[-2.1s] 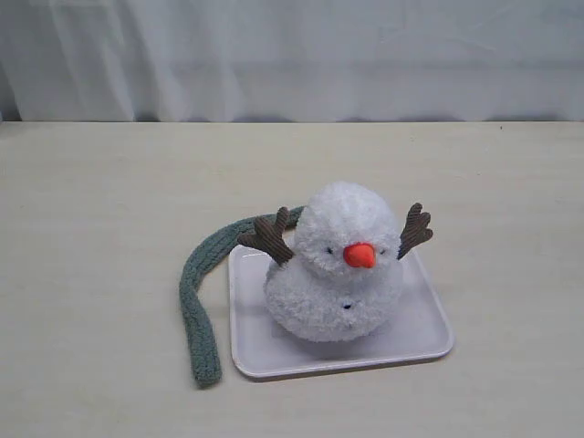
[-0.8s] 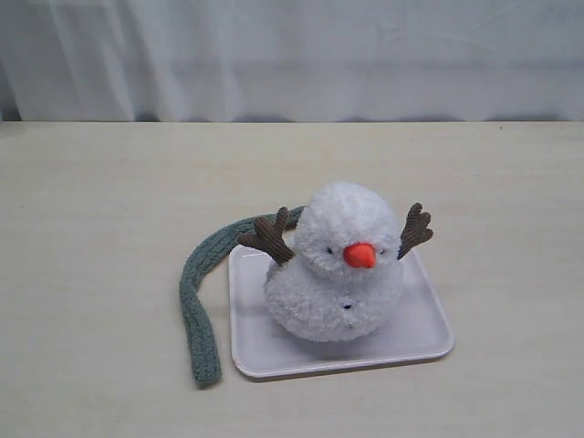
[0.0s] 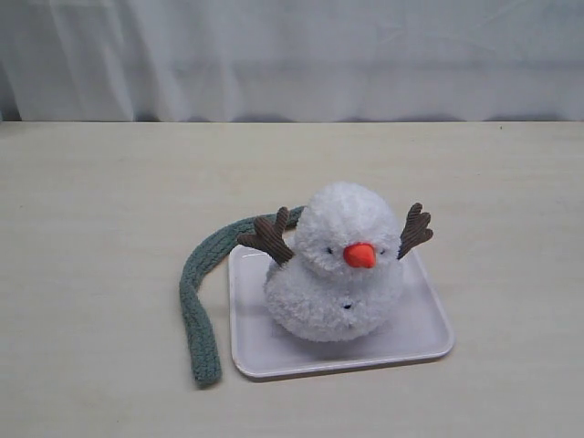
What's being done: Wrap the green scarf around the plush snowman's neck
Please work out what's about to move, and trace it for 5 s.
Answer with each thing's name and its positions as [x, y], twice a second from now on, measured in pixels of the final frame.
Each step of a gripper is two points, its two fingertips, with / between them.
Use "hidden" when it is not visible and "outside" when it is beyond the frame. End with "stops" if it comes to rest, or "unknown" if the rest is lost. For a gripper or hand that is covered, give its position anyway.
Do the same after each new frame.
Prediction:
green scarf: [215, 278] [215, 278] [215, 278] [215, 278] [215, 278] [215, 278] [216, 278] [215, 229] [223, 166] [279, 178] [317, 195]
robot's right gripper: outside outside [250, 103]/[299, 61] [162, 228]/[213, 191] [150, 319]/[197, 278] [165, 331]/[208, 293] [187, 325]/[193, 319] [168, 249]/[171, 246] [172, 69]/[177, 63] outside [287, 79]/[290, 70]

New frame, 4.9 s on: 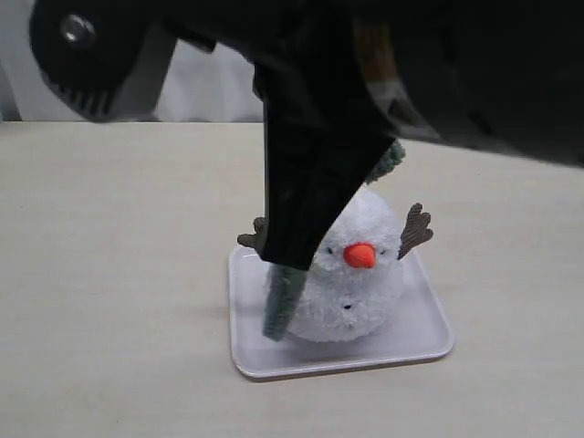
green scarf: [319, 196] [310, 190] [300, 184] [294, 189] [294, 210] [318, 221] [338, 233] [339, 243] [340, 244] [333, 248] [338, 255]
robot's right gripper: [283, 72]/[286, 63] [288, 79]/[291, 70] [337, 40]/[342, 34] [256, 56]/[261, 50] [299, 74]/[302, 68] [375, 103]/[379, 100] [424, 176]/[428, 173] [411, 230]/[420, 221] [440, 269]/[467, 229] [436, 320]/[456, 275] [461, 307]/[484, 259]

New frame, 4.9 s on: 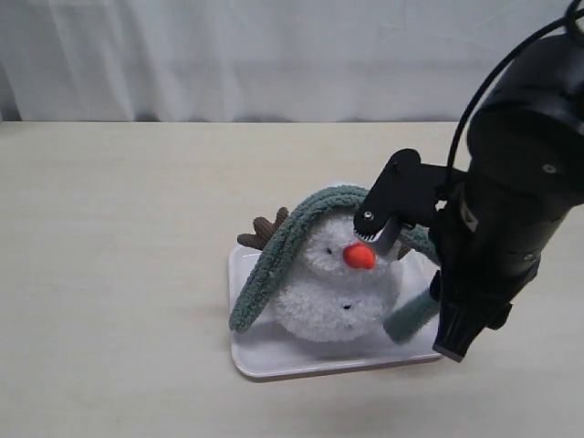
green scarf: [338, 253] [338, 262] [338, 262] [338, 262] [338, 262] [339, 262] [338, 259] [339, 234] [338, 245] stops
robot's right gripper: [456, 316]/[477, 269] [404, 253]/[434, 209] [390, 208]/[422, 179] [354, 190]/[380, 165] [353, 213]/[374, 185] [365, 218]/[374, 205] [366, 209]/[368, 206] [370, 169]/[372, 165] [370, 187]/[372, 184] [360, 190]/[362, 187] [351, 182]/[373, 158]

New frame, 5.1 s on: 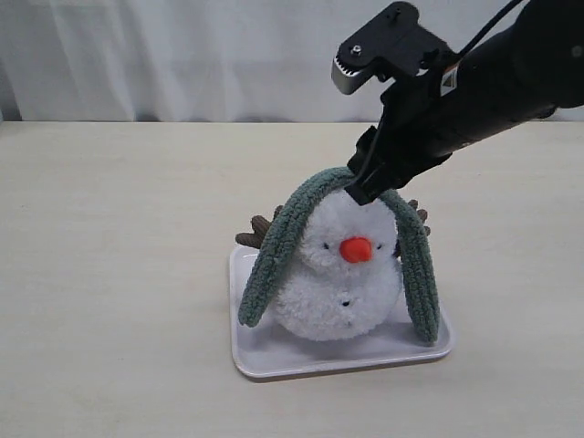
green scarf: [339, 245] [339, 245] [339, 245] [339, 245] [339, 245] [338, 245] [335, 239] [332, 234] [332, 240] [320, 250] [318, 251]
white plush snowman: [333, 263] [333, 263] [333, 263] [333, 263] [333, 263] [333, 263] [332, 262] [333, 264] [332, 266] [323, 274] [320, 275]
white tray: [339, 308] [339, 308] [339, 308] [339, 308] [339, 308] [339, 308] [339, 308] [339, 308] [339, 308] [328, 317] [325, 319]
robot's right gripper: [354, 170]/[381, 143] [421, 164]/[452, 149] [401, 207]/[427, 188] [393, 202]/[416, 184] [383, 209]/[403, 190] [385, 218]/[405, 200] [383, 210]/[385, 208] [378, 206]/[381, 205] [375, 222]/[378, 220] [364, 224]/[390, 210] [390, 235]/[418, 217]

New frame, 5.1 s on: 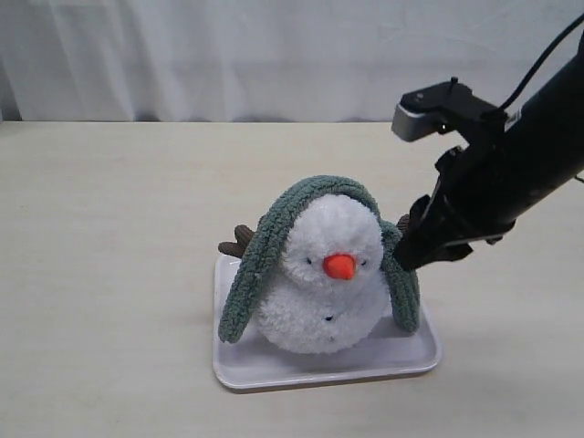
robot's left gripper: outside outside outside outside outside outside outside outside [67, 58]/[67, 58] [275, 133]/[275, 133] [163, 137]/[163, 137]
robot's right gripper: [397, 261]/[423, 242] [398, 300]/[431, 268] [403, 283]/[410, 277] [381, 290]/[384, 288] [366, 258]/[368, 256] [471, 116]/[475, 111] outside outside outside outside outside

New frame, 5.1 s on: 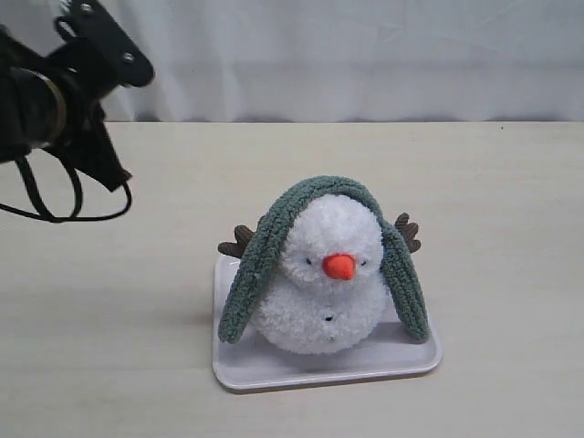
green scarf: [322, 251] [322, 251] [322, 251] [322, 251] [322, 251] [322, 251] [321, 253] [319, 261] [318, 274] stops
robot's left gripper: [88, 112]/[88, 112] [189, 209]/[189, 209] [278, 166]/[306, 198] [289, 183]/[305, 201] [299, 179]/[299, 179] [291, 175]/[312, 193] [303, 205]/[304, 205] [302, 221]/[302, 221] [301, 254]/[301, 254] [293, 222]/[314, 242] [272, 221]/[294, 254]

